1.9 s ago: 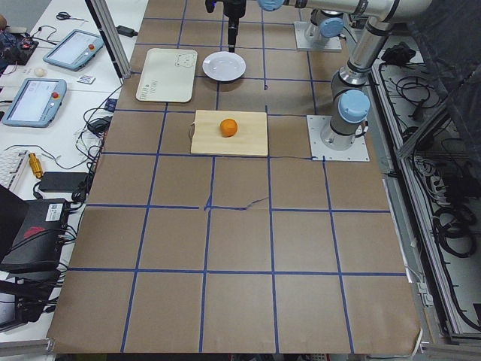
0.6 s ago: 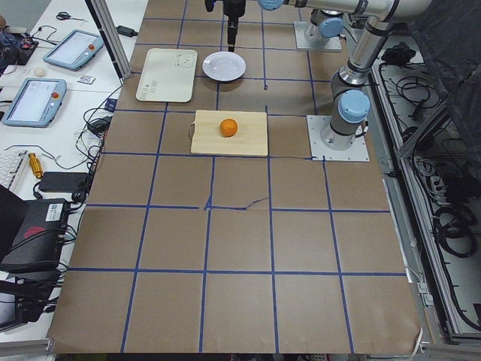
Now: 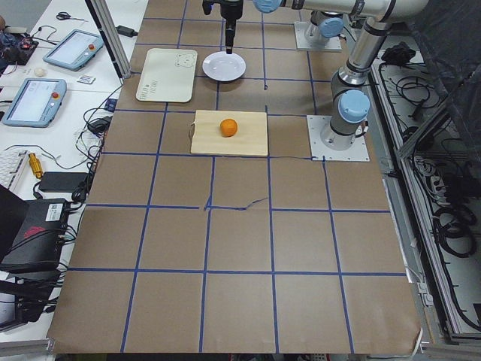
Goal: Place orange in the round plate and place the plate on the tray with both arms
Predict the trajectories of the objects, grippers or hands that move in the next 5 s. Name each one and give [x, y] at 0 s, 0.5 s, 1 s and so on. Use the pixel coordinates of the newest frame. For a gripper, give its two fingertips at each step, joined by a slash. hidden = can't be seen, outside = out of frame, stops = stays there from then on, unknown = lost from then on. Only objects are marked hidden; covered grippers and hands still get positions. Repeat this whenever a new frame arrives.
orange: [228, 128] [228, 128] [229, 128] [229, 128] [229, 128] [226, 110] [222, 93] hidden hidden [226, 65] [226, 65]
right gripper: [229, 54]/[229, 47] [225, 80]/[225, 72] [223, 103]/[223, 94] [224, 118]/[225, 109] [225, 134]/[226, 123] [222, 117]/[223, 107] [219, 101]/[220, 91] [221, 78]/[222, 69] [223, 67]/[223, 58] [223, 67]/[224, 58] [224, 63]/[224, 54]

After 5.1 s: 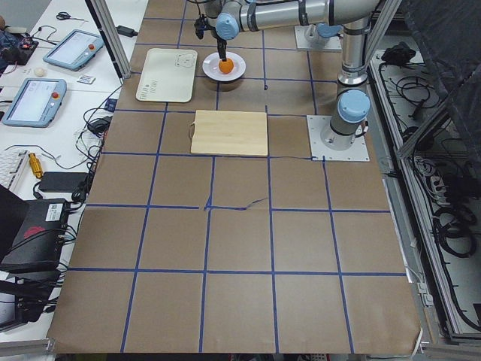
left gripper: outside [225, 33]/[230, 33] [226, 37]/[230, 36] [227, 43]/[231, 42] [229, 49]/[232, 48] [230, 53]/[233, 52] [232, 55]/[234, 55] [233, 56]/[234, 57] [232, 57]/[234, 58] [231, 57]/[233, 57] [230, 53]/[232, 54]
right gripper: [224, 61]/[224, 53] [228, 54]/[228, 46] [229, 50]/[229, 43] [227, 50]/[227, 42] stops

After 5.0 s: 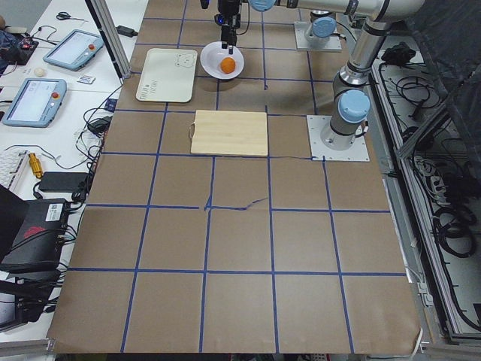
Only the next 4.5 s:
orange: [228, 65] [215, 62] [199, 58] [187, 62] [175, 70] [172, 72] stops
white round plate: [222, 60] [211, 57] [195, 53] [183, 58] [172, 66] [169, 69] stops
left gripper: [230, 53]/[232, 54] [220, 51]/[221, 51] [206, 47]/[207, 48] [193, 52]/[195, 52] [182, 59]/[184, 59] [179, 55]/[182, 54] [178, 45]/[182, 44] [177, 35]/[183, 34] outside outside

